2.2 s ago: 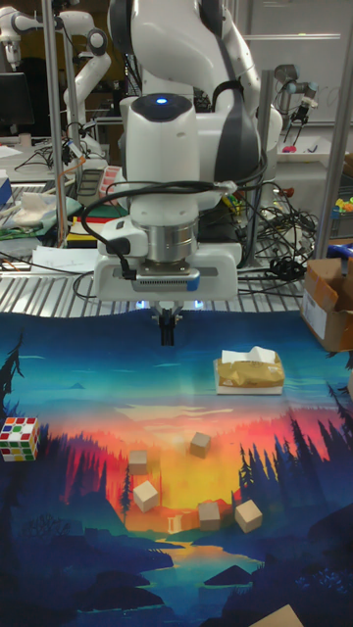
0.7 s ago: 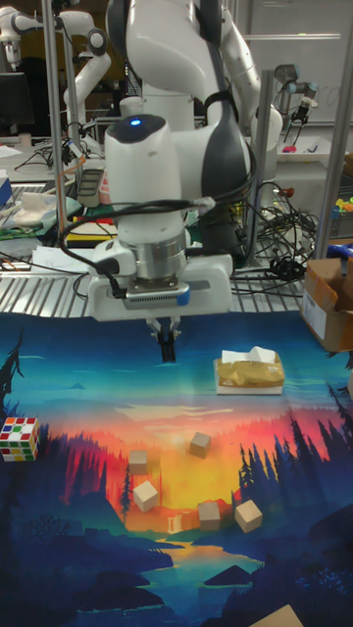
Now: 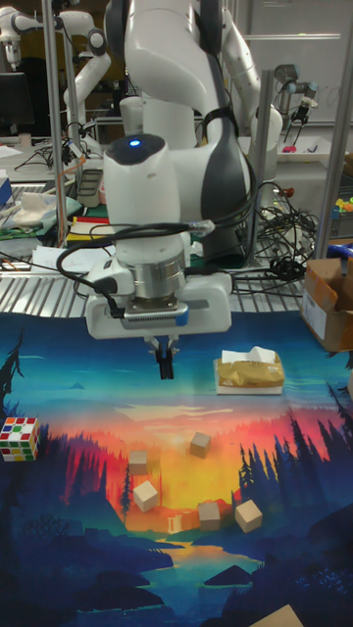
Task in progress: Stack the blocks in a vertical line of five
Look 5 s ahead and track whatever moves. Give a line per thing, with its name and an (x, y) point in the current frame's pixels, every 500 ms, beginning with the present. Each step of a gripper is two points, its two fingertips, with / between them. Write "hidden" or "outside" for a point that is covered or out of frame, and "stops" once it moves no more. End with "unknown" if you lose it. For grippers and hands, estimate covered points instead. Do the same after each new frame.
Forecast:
robot gripper: (164, 378)/(170, 378) (162, 380)/(169, 380) (162, 380)/(168, 380) (162, 380)/(169, 380) (163, 381)/(169, 381) (164, 385)/(176, 386) (165, 389)/(183, 391) (167, 393)/(190, 396) (168, 397)/(197, 401) (169, 401)/(204, 406) (171, 405)/(211, 411)

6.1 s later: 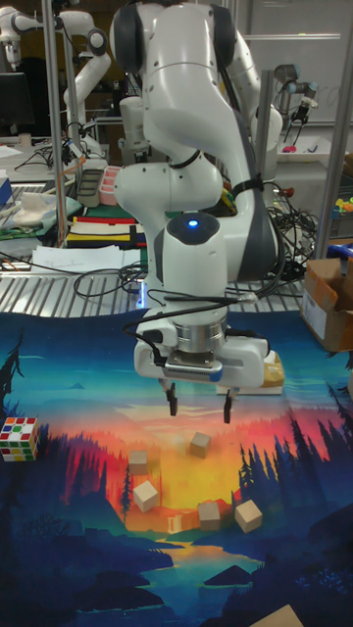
robot gripper: (174, 414)/(227, 422) (174, 421)/(226, 429) (175, 429)/(226, 438) (176, 437)/(225, 447) (178, 436)/(225, 449) (179, 435)/(226, 452) (182, 436)/(223, 452) (184, 437)/(221, 451) (187, 438)/(218, 450) (190, 439)/(215, 449) (192, 440)/(213, 448)

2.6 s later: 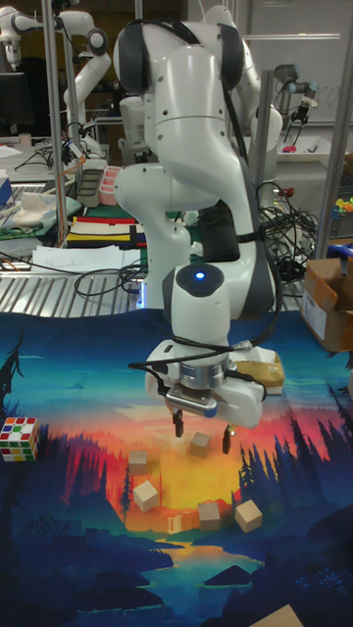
wooden cube block: (200, 445) (201, 445) (201, 445) (201, 445) (201, 445) (202, 446) (203, 440) (205, 426) (186, 429) (173, 435) (157, 444)
robot gripper: (180, 435)/(226, 452) (182, 436)/(223, 452) (185, 437)/(220, 451) (187, 438)/(218, 450) (190, 439)/(215, 449) (193, 440)/(212, 448) (194, 435)/(212, 442) (196, 422)/(216, 426) (176, 427)/(196, 429) (163, 434)/(183, 435) (147, 444)/(168, 444)

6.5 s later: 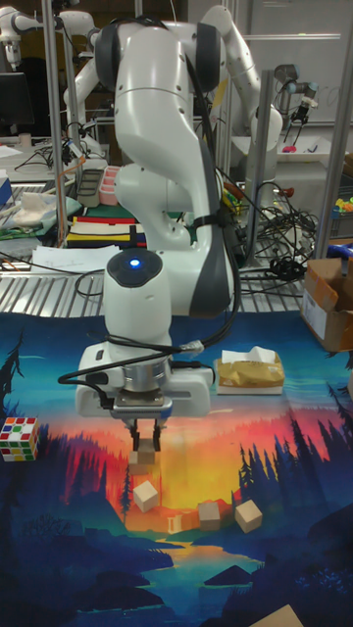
wooden cube block: (146, 451) (143, 451) (140, 450) (137, 450) stops
robot gripper: (136, 451)/(157, 451) (133, 450)/(154, 450) (130, 450)/(151, 450) (127, 449)/(148, 450) stops

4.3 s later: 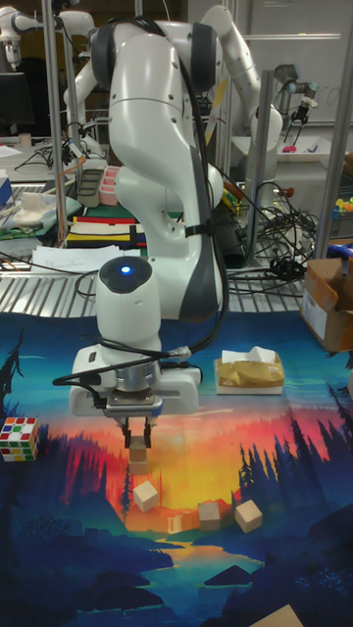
robot gripper: (128, 447)/(148, 447) (128, 447)/(148, 447) (128, 447)/(148, 447) (127, 447)/(149, 447) (121, 447)/(155, 447) (115, 447)/(161, 447) (113, 444)/(167, 446) (125, 433)/(178, 442) (136, 424)/(188, 440) (145, 424)/(195, 444) (154, 424)/(202, 449)

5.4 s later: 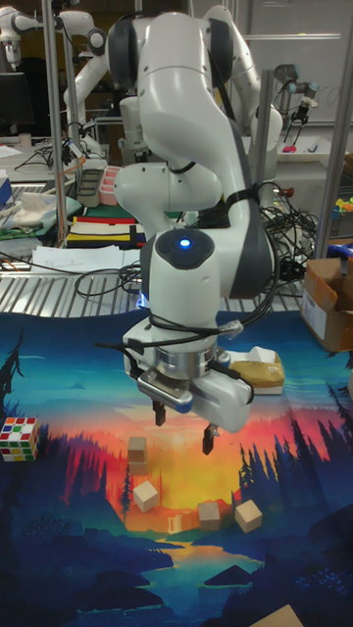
robot gripper: (161, 424)/(207, 452) (161, 425)/(208, 452) (162, 426)/(209, 452) (177, 430)/(224, 459) (201, 437)/(247, 471) (215, 448)/(259, 485) (220, 462)/(264, 501) (224, 470)/(267, 510) (227, 478)/(270, 519) (229, 484)/(272, 526) (229, 483)/(271, 526)

